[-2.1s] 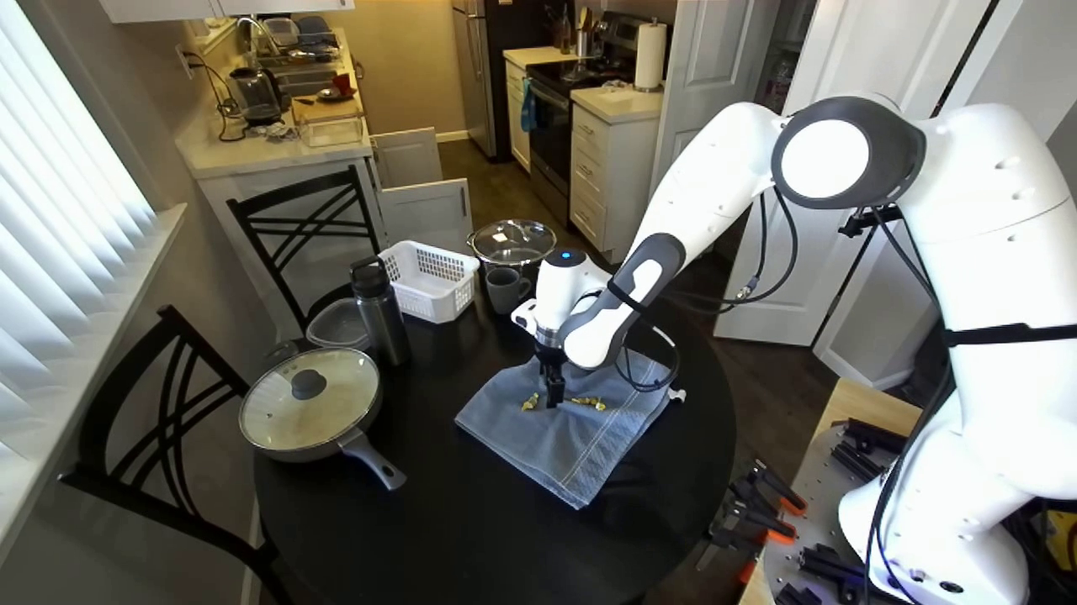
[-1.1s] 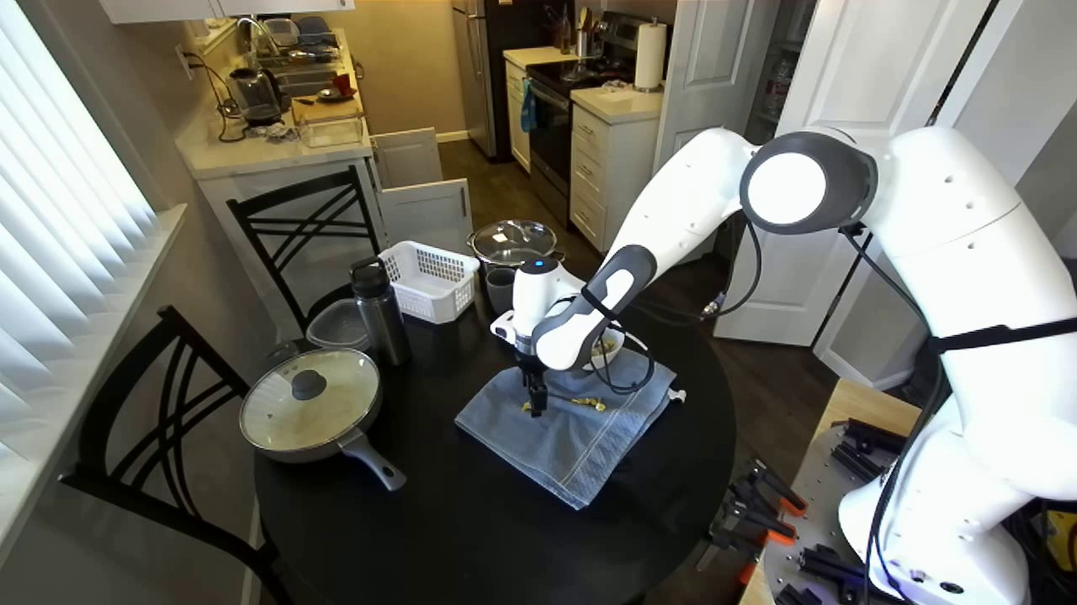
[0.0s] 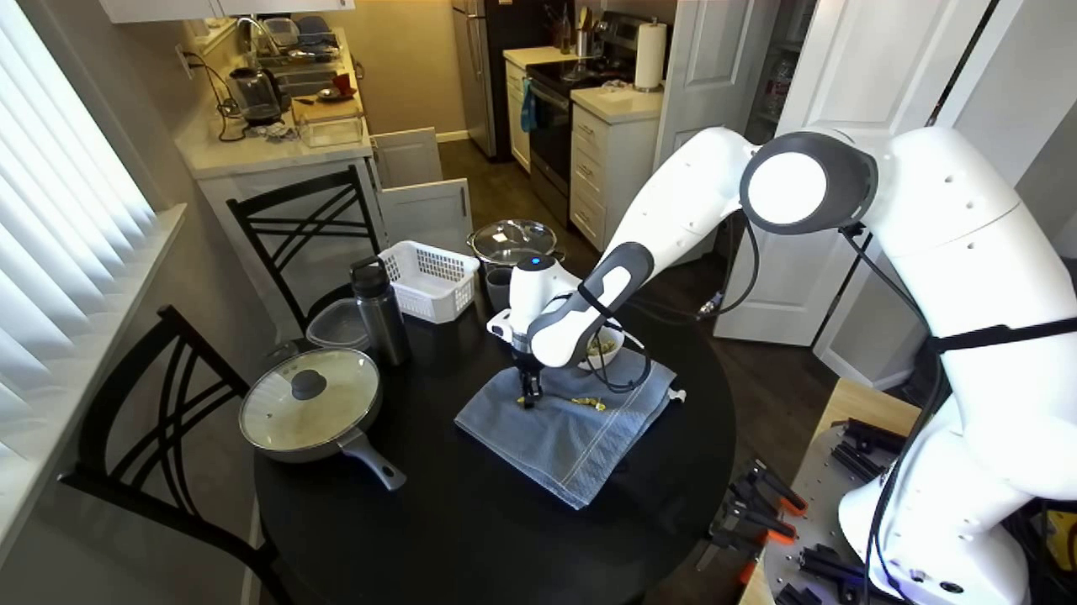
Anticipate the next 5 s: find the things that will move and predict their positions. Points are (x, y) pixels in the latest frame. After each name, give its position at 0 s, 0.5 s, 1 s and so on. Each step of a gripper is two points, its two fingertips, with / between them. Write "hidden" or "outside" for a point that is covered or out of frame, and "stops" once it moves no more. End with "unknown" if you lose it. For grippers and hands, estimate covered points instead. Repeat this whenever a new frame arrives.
gold-wrapped candy: (527, 400) (520, 383) (545, 346) (572, 334) (579, 344) hidden hidden hidden hidden hidden hidden
gripper: (528, 400)/(529, 405) (522, 384)/(523, 389) (546, 343)/(547, 349) (577, 321)/(577, 329) (566, 339)/(569, 362) (564, 364)/(574, 394) (585, 377)/(593, 406) (593, 394)/(598, 423) (596, 393)/(596, 421) (596, 393)/(595, 407) (596, 399)/(596, 400)

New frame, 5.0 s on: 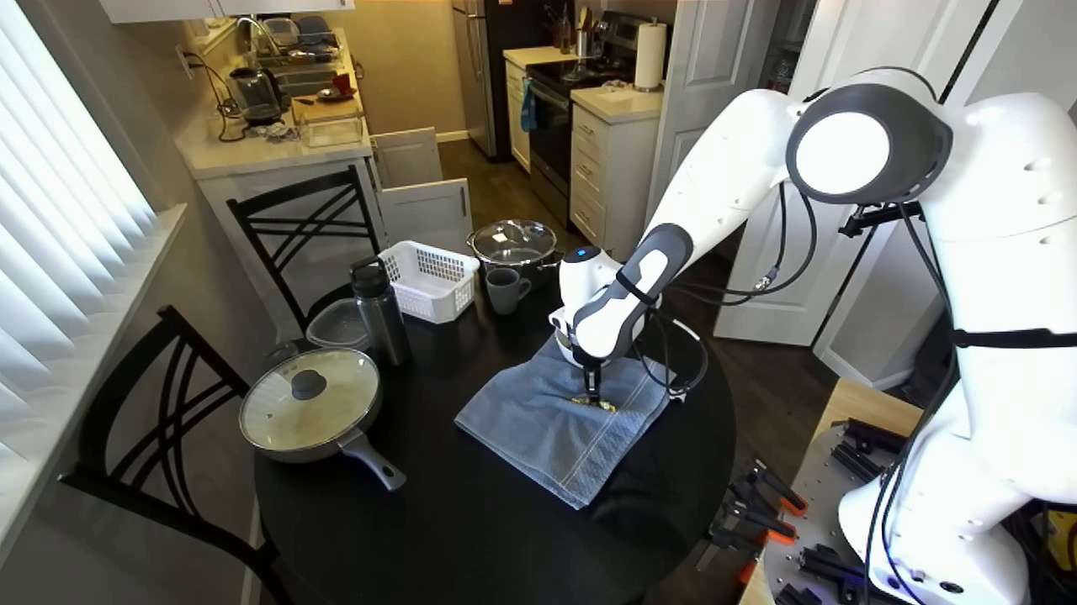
gripper: (596, 399)/(596, 400) (603, 394)/(602, 407) (617, 385)/(612, 411) (618, 392)/(614, 410) (607, 406)/(606, 409) (603, 414)/(603, 414) (598, 397)/(598, 402) (607, 390)/(605, 411) (613, 388)/(610, 413) (616, 407)/(615, 417) (616, 413)/(615, 414)

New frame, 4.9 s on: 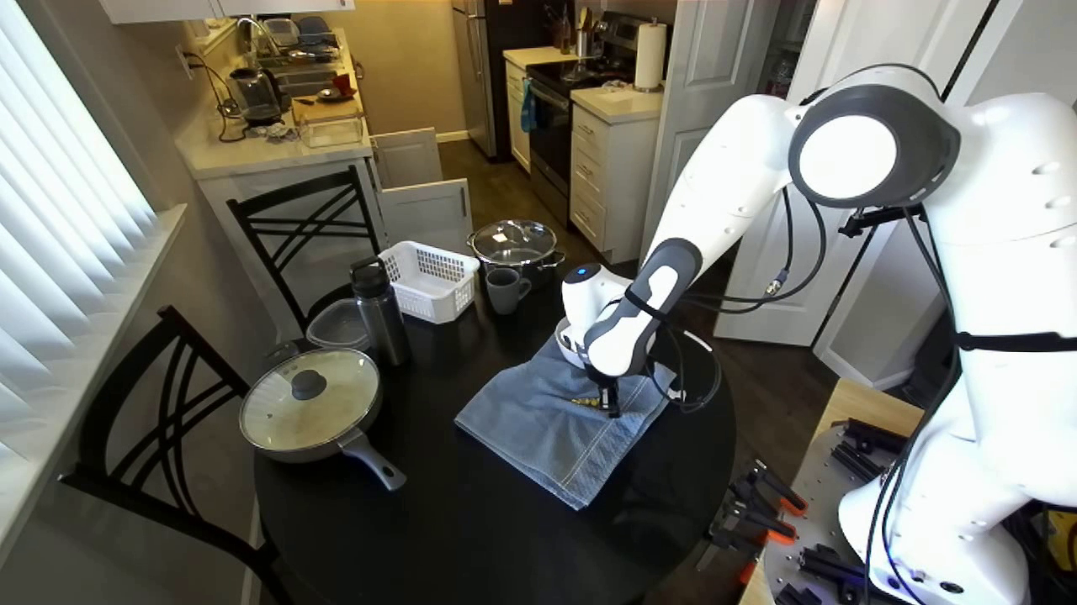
gold-wrapped candy: (592, 403) (589, 400) (585, 398) (580, 395) (575, 392) stops
gripper: (616, 414)/(616, 415) (613, 411)/(613, 413) (605, 405)/(605, 406) (601, 405)/(601, 405) (583, 376)/(583, 377) (586, 347)/(586, 347) (598, 325)/(598, 328) (593, 321)/(590, 340) (571, 343)/(576, 376) (565, 362)/(584, 392) (563, 370)/(585, 397)

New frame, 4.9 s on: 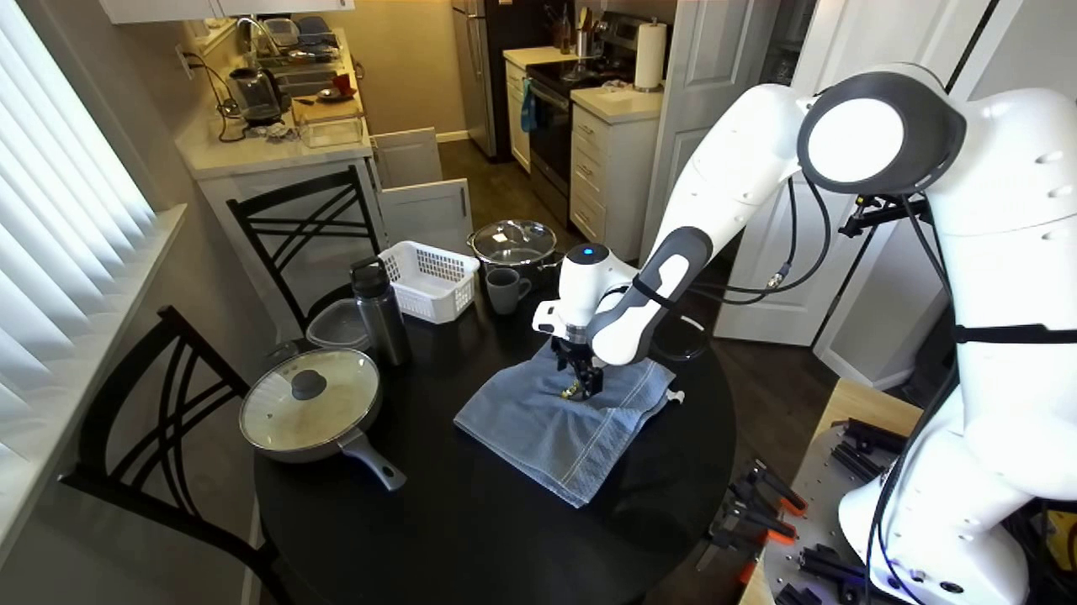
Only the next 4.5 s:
gold-wrapped candy: (572, 390) (572, 392) (570, 392) (568, 390) (557, 386) (552, 361) (565, 336) (579, 334) (584, 341) (585, 346)
gripper: (564, 369)/(586, 397) (560, 373)/(582, 400) (562, 381)/(576, 398) (567, 387)/(571, 392) (556, 389)/(560, 394) (548, 357)/(551, 362) (563, 332)/(565, 337) (575, 317)/(578, 326) (571, 314)/(579, 339) (570, 309)/(581, 342)

